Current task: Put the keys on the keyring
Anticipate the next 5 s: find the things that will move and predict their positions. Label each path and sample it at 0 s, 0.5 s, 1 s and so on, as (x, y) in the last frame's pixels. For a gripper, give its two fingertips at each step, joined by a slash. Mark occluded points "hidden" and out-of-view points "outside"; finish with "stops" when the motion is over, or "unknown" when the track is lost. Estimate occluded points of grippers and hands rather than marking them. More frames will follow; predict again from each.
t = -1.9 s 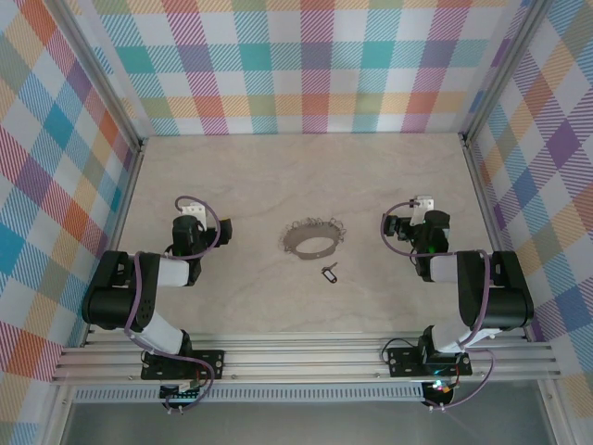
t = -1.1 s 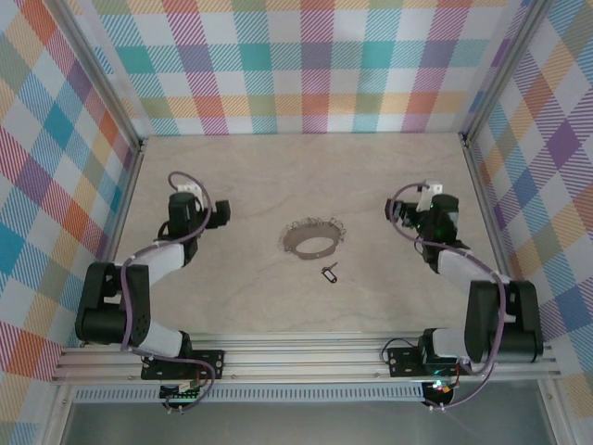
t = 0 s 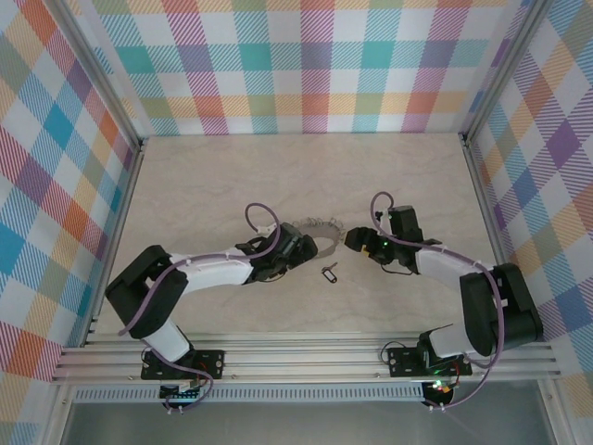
metal keyring plate with small rings: (312, 238) (313, 236) (313, 234) (313, 230) (312, 227) stops
robot's left gripper: (283, 262)/(309, 248) (292, 250)/(316, 235) (291, 244)/(315, 227) (280, 217)/(302, 201) stops
robot's right gripper: (345, 241)/(361, 249) (338, 238)/(352, 245) (334, 238)/(346, 243) (334, 243)/(345, 246) (322, 240)/(331, 241) (324, 242)/(332, 241) stops

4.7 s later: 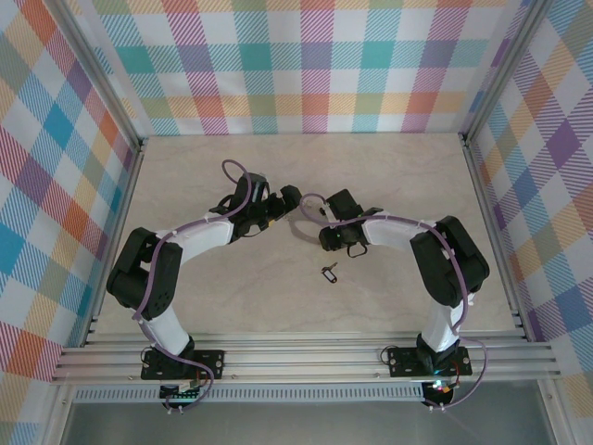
metal keyring plate with small rings: (311, 223) (312, 223) (312, 222) (314, 222) (310, 223) (305, 225) (303, 225) (302, 224) (302, 216) (321, 202) (312, 200)
robot's left gripper: (277, 214)/(299, 198) (277, 213)/(299, 198) (278, 213)/(300, 197) (279, 212)/(300, 197) (279, 212)/(300, 197) (279, 213)/(300, 198) (279, 213)/(300, 197) (279, 213)/(300, 197) (278, 213)/(299, 198) (263, 178)/(286, 166) (274, 165)/(289, 160)
robot's right gripper: (325, 242)/(334, 239) (328, 241)/(335, 239) (331, 240)/(335, 238) (335, 237)/(336, 236) (335, 234)/(335, 234) (318, 242)/(318, 242) (316, 245)/(318, 244) (317, 245)/(319, 244) (317, 238)/(317, 237) (323, 176)/(323, 176) (323, 172)/(323, 172)

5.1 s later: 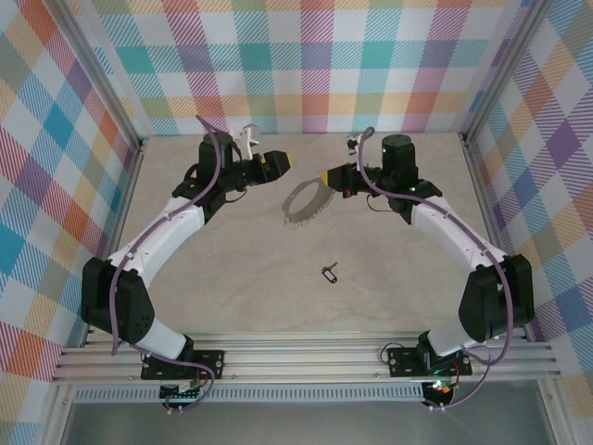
metal keyring plate with small rings: (308, 200) (320, 190) (310, 197) (316, 200) (311, 197) (313, 197) (318, 200) (317, 198) (320, 201) (312, 198) (307, 198)
robot's left gripper: (278, 163)/(290, 160) (291, 159)/(297, 158) (303, 162)/(306, 163) (309, 165)/(313, 165) (313, 166)/(316, 167) (314, 171)/(315, 171) (317, 172)/(317, 172) (315, 167)/(315, 167) (322, 179)/(322, 179) (318, 174)/(318, 174) (309, 171)/(309, 171)
robot's right gripper: (323, 174)/(323, 174) (321, 168)/(321, 168) (318, 167)/(319, 167) (318, 168)/(318, 168) (318, 169)/(318, 169) (318, 169)/(318, 169) (319, 167)/(323, 164) (356, 177)/(366, 179) (353, 196)/(363, 200) (352, 200)/(362, 204) (339, 235)/(352, 238)

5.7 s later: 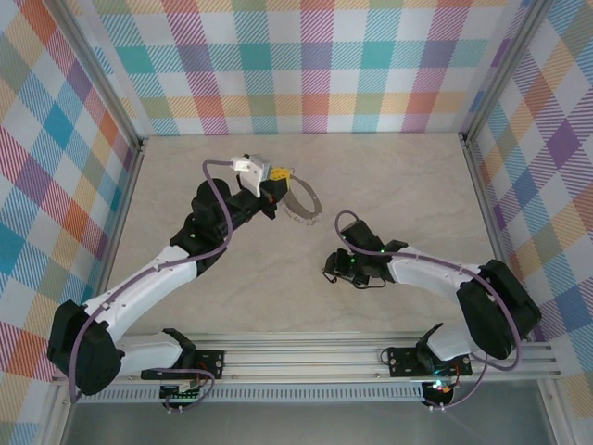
metal keyring plate with small rings: (299, 197) (290, 199) (281, 201) (271, 203) (277, 206) stops
key with black tag: (329, 273) (329, 273) (329, 273) (329, 273) (329, 273) (329, 273) (329, 273) (329, 272) (329, 272) (324, 267) (334, 248)
robot's left gripper: (288, 173)/(289, 173) (281, 181)/(281, 181) (267, 177)/(267, 177) stops
robot's right gripper: (329, 269)/(341, 274) (323, 265)/(332, 270) (317, 266)/(324, 270) (320, 266)/(327, 269) (318, 265)/(326, 267) (314, 264)/(320, 260) (315, 273)/(321, 267) (319, 276)/(325, 270) (323, 270)/(325, 268) (324, 266)/(324, 266) (335, 244)/(335, 244)

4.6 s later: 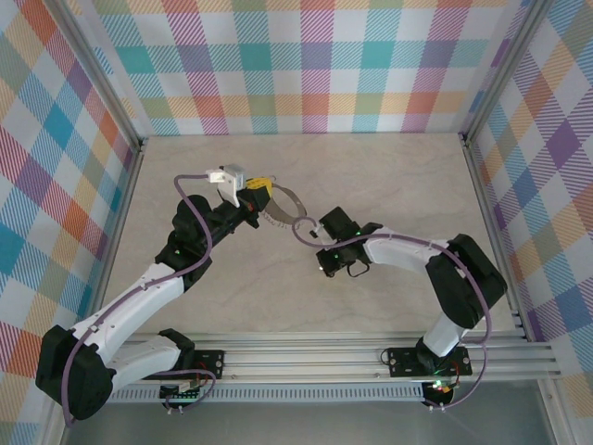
metal keyring plate with small rings: (281, 203) (279, 205) (292, 204) (310, 208) (322, 214) stops
key with black tag: (323, 266) (336, 244) (341, 224) (340, 210) (337, 204) (332, 201) stops
robot's left gripper: (268, 181)/(268, 181) (270, 180)/(270, 180) (287, 178)/(287, 178) (312, 180)/(312, 180) (321, 188)/(321, 188) stops
robot's right gripper: (324, 262)/(325, 262) (337, 240)/(338, 240) (345, 220)/(345, 220) (344, 204)/(344, 204) (340, 200)/(340, 200) (334, 196)/(335, 196) stops

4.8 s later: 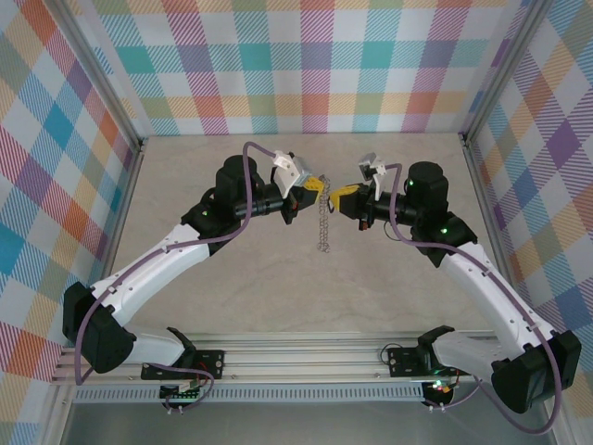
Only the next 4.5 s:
metal keyring plate with small rings: (323, 214) (321, 212) (322, 213) (322, 214) (322, 213) (322, 211) (324, 207) (324, 203) (326, 199) (323, 188)
key with black tag: (330, 203) (330, 197) (328, 195) (327, 195) (328, 196) (329, 196) (330, 192) (331, 185) (329, 179) (332, 177)
robot's left gripper: (323, 187)/(323, 187) (323, 187)/(323, 188) (324, 188)/(324, 188) (323, 187)/(323, 187) (323, 185)/(323, 186) (323, 187)/(324, 187) (321, 178)/(321, 178) (321, 172)/(321, 172) (320, 166)/(320, 166) (320, 161)/(320, 161)
robot's right gripper: (331, 196)/(331, 196) (331, 190)/(331, 189) (329, 187)/(329, 187) (331, 186)/(331, 186) (334, 188)/(334, 187) (333, 191)/(333, 191) (334, 187)/(334, 187) (332, 193)/(333, 191) (351, 178)/(355, 173) (348, 157)/(351, 153)

